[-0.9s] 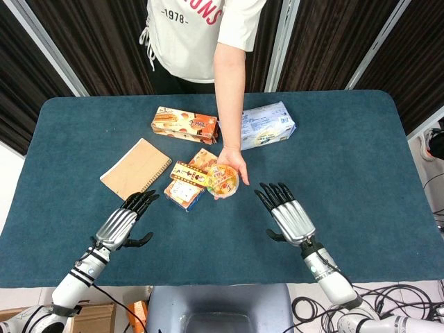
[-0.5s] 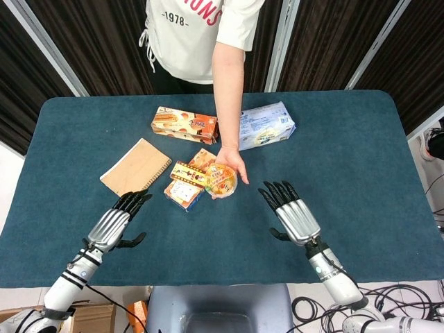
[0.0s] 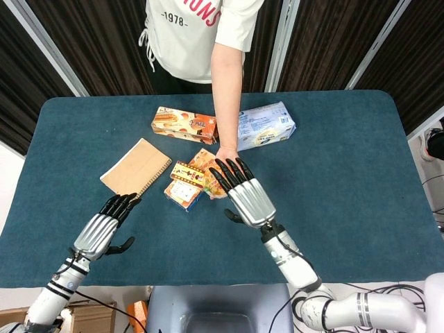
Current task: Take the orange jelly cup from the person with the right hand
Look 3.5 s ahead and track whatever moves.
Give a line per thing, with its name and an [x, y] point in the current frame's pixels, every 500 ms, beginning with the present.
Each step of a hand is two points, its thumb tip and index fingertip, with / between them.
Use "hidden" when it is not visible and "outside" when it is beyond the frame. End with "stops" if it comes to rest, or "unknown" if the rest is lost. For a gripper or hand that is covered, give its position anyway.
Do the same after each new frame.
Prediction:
orange jelly cup: [219, 182] [220, 182] [220, 183] [243, 185] [290, 196] [311, 216] [314, 225] [318, 228]
left robot hand: [134, 238]/[141, 200] [130, 237]/[137, 199] [126, 236]/[132, 198] [120, 237]/[126, 198] [116, 246]/[122, 208] [118, 260]/[126, 222] [109, 273]/[117, 235] [99, 287]/[106, 248]
right robot hand: [225, 210]/[210, 168] [217, 203]/[206, 166] [211, 198]/[205, 166] [232, 198]/[229, 168] [280, 208]/[277, 180] [301, 227]/[295, 196] [322, 243]/[316, 201] [355, 255]/[354, 210]
person's hand: [247, 182]/[213, 198] [248, 182]/[214, 198] [248, 182]/[216, 198] [249, 181]/[219, 197] [252, 181]/[222, 197] [253, 181]/[223, 196] [256, 179]/[225, 195] [258, 178]/[228, 194]

